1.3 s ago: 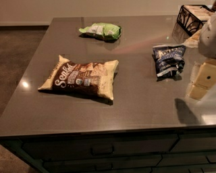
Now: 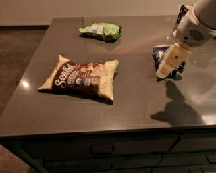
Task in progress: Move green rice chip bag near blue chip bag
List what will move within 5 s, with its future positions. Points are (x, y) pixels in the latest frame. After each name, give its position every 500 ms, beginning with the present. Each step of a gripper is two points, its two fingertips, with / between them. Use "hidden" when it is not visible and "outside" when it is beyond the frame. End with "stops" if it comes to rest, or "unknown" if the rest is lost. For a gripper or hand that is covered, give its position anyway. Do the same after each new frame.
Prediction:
robot gripper: (161, 77)/(158, 73) (148, 66)/(145, 62) (135, 55)/(131, 52) (123, 46)/(120, 43) (113, 42)/(111, 39) (112, 41)/(110, 38) (110, 39)/(109, 36) (111, 39)/(109, 36) (107, 38)/(106, 35) (102, 36)/(102, 33) (97, 35)/(97, 31)

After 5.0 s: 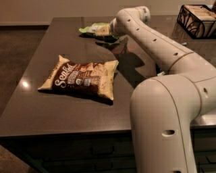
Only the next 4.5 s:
green rice chip bag: (101, 31) (101, 31) (101, 31) (101, 30) (107, 28) (116, 30) (126, 31) (134, 33) (137, 37) (139, 40)
robot gripper: (97, 35)/(97, 31) (100, 35)/(100, 31) (102, 35)/(102, 32) (106, 33)/(106, 31) (112, 30)/(112, 28) (122, 31)/(122, 29) (132, 32)/(132, 30) (140, 33)/(140, 31) (143, 35)/(142, 33) (144, 36)/(143, 34)

